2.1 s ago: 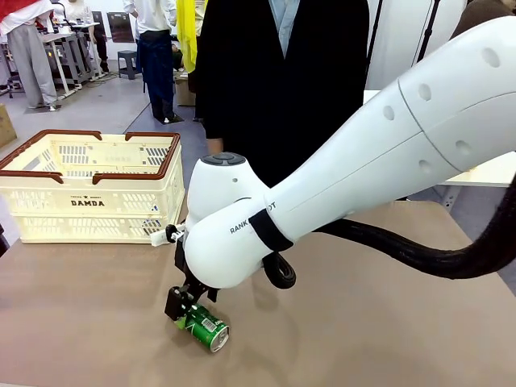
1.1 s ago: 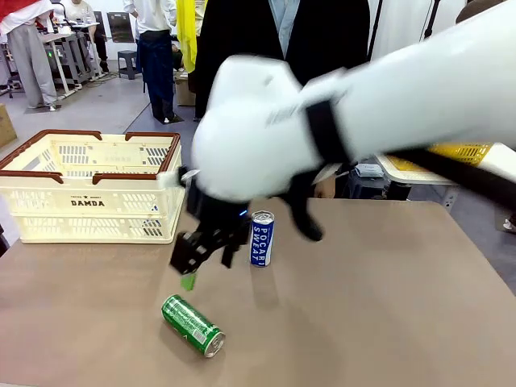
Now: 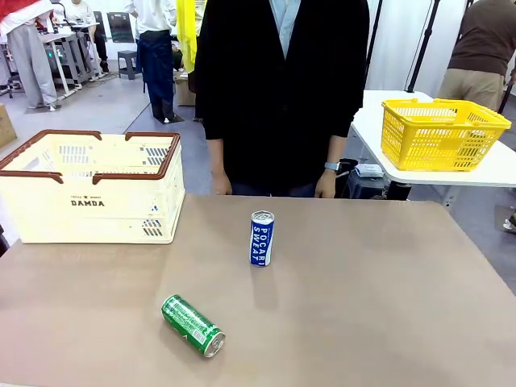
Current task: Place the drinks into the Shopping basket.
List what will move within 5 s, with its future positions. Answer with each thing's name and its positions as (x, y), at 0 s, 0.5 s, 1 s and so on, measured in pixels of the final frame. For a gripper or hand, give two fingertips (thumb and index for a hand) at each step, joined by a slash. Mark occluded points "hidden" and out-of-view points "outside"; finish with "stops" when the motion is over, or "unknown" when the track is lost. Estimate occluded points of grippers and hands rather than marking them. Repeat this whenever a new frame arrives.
green soda can: (470, 151) (470, 151) (470, 151) (470, 151) (470, 151) (470, 151) (470, 151) (469, 140) (468, 127) (421, 119) (364, 113)
hand on the left: (230, 193)/(223, 202) (231, 193)/(225, 202) (231, 193)/(225, 202) (233, 193)/(227, 202) (236, 194)/(230, 203) (240, 196)/(234, 204) (244, 197)/(238, 205) (243, 196)/(237, 205) (241, 195)/(236, 204) (247, 195)/(241, 203) (254, 194)/(247, 202)
hand on the right: (316, 196)/(323, 204) (316, 196)/(323, 204) (317, 196)/(324, 204) (318, 196)/(325, 204) (319, 196)/(327, 203) (364, 161)/(373, 163) (438, 102)/(448, 97) (460, 97)/(466, 99) (468, 106)/(471, 118) (420, 105)/(420, 121) (357, 101)/(355, 121)
robot's left gripper: outside outside outside (44, 108)/(14, 144) (158, 215)/(113, 214) (188, 289)/(144, 278) (185, 292)/(142, 279) (187, 321)/(175, 287) (142, 325)/(176, 289) (160, 299)/(203, 268) (159, 307)/(201, 277)

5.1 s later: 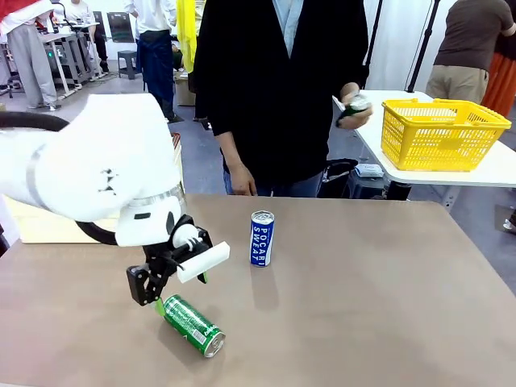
green soda can: (193, 326) (189, 332) (185, 337) (185, 338) (188, 335) (181, 320) (100, 258) (38, 175) (35, 132) (48, 117) (56, 129)
green soda can: (352, 111) (325, 122) (297, 133) (291, 142) (288, 144) (288, 146) (291, 145) (297, 145) (296, 145) (289, 144) (281, 143)
hand on the left: (256, 194)/(248, 202) (270, 165)/(270, 180) (284, 135)/(291, 158) (285, 134)/(295, 153) (283, 135)/(298, 155) (283, 136)/(297, 156) (287, 135)/(300, 156) (293, 135)/(306, 155) (292, 134)/(303, 155) (285, 133)/(296, 155) (277, 133)/(289, 154)
hand on the right: (345, 101)/(342, 121) (316, 110)/(315, 126) (286, 118)/(289, 132) (308, 143)/(305, 164) (324, 196)/(332, 201) (320, 196)/(329, 202) (324, 196)/(332, 202) (330, 196)/(338, 203) (332, 196)/(339, 203) (327, 196)/(335, 203) (318, 196)/(326, 203)
robot's left gripper: (161, 310)/(203, 281) (171, 332)/(211, 307) (164, 349)/(205, 326) (166, 352)/(206, 329) (174, 348)/(202, 331) (174, 339)/(197, 325) (99, 292)/(125, 272) (28, 178)/(35, 168) (59, 126)/(42, 125) (66, 122)/(47, 123) (77, 136)/(57, 136)

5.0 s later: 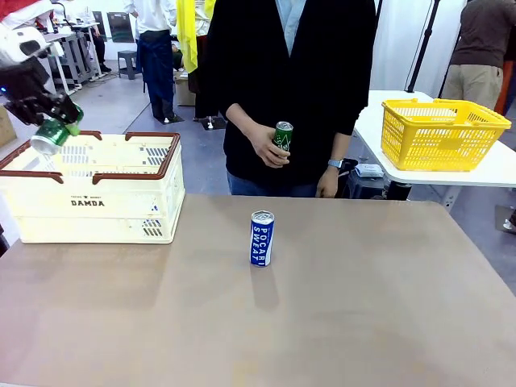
green soda can: (56, 129) (77, 157) (86, 171) (88, 177) hidden hidden hidden hidden hidden hidden hidden
hand on the right: (318, 196)/(326, 203) (319, 196)/(327, 203) (318, 196)/(326, 203) (319, 196)/(326, 203) (319, 196)/(327, 203) (320, 196)/(328, 203) (318, 196)/(327, 203) (316, 196)/(324, 203) (311, 194)/(318, 201) (302, 177)/(303, 189) (293, 141)/(285, 164)
robot's left gripper: (77, 136)/(57, 136) (93, 164)/(74, 164) (104, 178)/(85, 179) (103, 185)/(85, 186) (106, 184)/(82, 185) (105, 173)/(73, 174) (88, 127)/(56, 144) outside outside outside outside

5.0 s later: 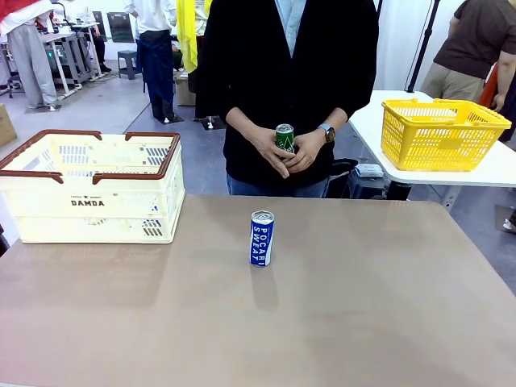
green soda can: (285, 146) (290, 154) (305, 165) (336, 206) (371, 262) (389, 280) (402, 293) stops
hand on the left: (279, 135)/(294, 156) (282, 141)/(292, 162) (284, 152)/(285, 170) (276, 156)/(276, 172) (263, 166)/(261, 180) (248, 181)/(242, 192) (233, 193)/(226, 201) (223, 193)/(217, 202) (214, 193)/(208, 202) stops
hand on the right: (293, 141)/(285, 164) (299, 146)/(289, 170) (313, 153)/(303, 180) (337, 193)/(341, 218) (349, 236)/(371, 255) (338, 221)/(352, 235) (326, 208)/(335, 218) (311, 201)/(319, 209) (300, 195)/(307, 203) (304, 196)/(311, 203) (306, 195)/(313, 202)
robot's left gripper: outside (9, 83)/(11, 129) (165, 134)/(128, 149) (181, 165)/(142, 171) (223, 187)/(183, 190) (223, 190)/(183, 192) (188, 203)/(150, 207) (261, 201)/(221, 199) (281, 208)/(242, 204) (276, 221)/(239, 218) (282, 228)/(245, 225)

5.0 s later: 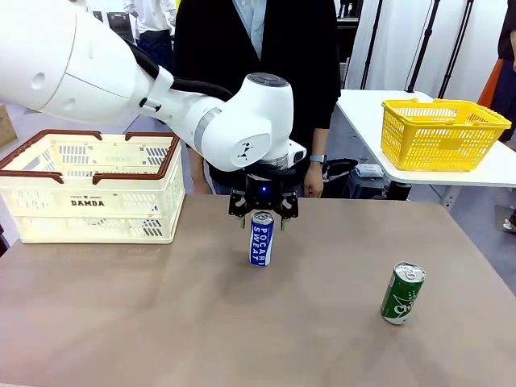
blue Pocari Sweat can: (261, 239) (261, 239) (261, 239) (241, 172) (140, 100) (105, 144) (113, 181) (118, 188) (121, 190) (124, 192) (128, 194)
hand on the left: (211, 193)/(206, 202) (217, 194)/(212, 203) (223, 194)/(218, 203) (239, 194)/(233, 202) (254, 194)/(247, 202) (258, 193)/(250, 202) (256, 193)/(249, 202) (256, 193)/(249, 202) (256, 193)/(249, 202) (255, 193)/(248, 202) (249, 193)/(243, 202)
hand on the right: (306, 195)/(313, 202) (309, 196)/(316, 202) (311, 196)/(318, 203) (329, 197)/(336, 204) (334, 197)/(341, 204) (339, 197)/(347, 205) (338, 198)/(346, 205) (338, 197)/(346, 205) (338, 197)/(346, 204) (336, 197)/(345, 204) (330, 196)/(338, 204)
robot's left gripper: (282, 228)/(245, 225) (278, 231)/(249, 229) (274, 231)/(252, 230) (261, 172)/(236, 171) (154, 79)/(127, 76) (104, 132)/(78, 133) (125, 173)/(103, 177) (128, 177)/(106, 181) (129, 178)/(107, 181) (134, 182)/(113, 185) (138, 178)/(111, 182)

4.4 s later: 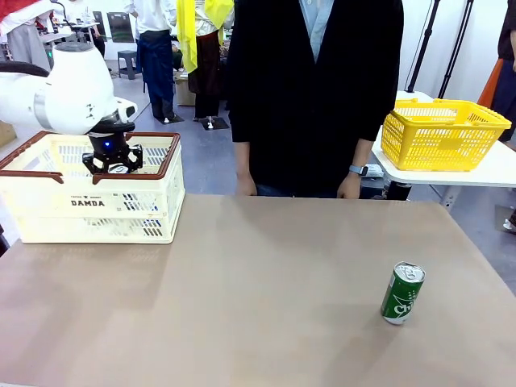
hand on the left: (256, 193)/(249, 202) (250, 193)/(244, 202) (245, 193)/(239, 202) (236, 194)/(230, 203) (222, 195)/(216, 204) (222, 195)/(216, 204) (228, 194)/(222, 203) (239, 193)/(232, 202) (244, 193)/(238, 202) (240, 193)/(234, 201) (240, 193)/(233, 201)
hand on the right: (338, 197)/(346, 204) (331, 196)/(339, 204) (324, 196)/(332, 204) (318, 197)/(326, 204) (307, 197)/(315, 205) (310, 196)/(318, 204) (321, 196)/(329, 203) (333, 196)/(341, 202) (337, 196)/(345, 203) (334, 196)/(342, 203) (331, 196)/(339, 202)
robot's left gripper: (132, 180)/(111, 183) (137, 181)/(114, 184) (136, 152)/(101, 157) (106, 114)/(83, 134) outside stops
robot's right gripper: outside outside outside outside outside outside outside outside (468, 262)/(445, 238) (465, 265)/(423, 277) (466, 265)/(423, 278)

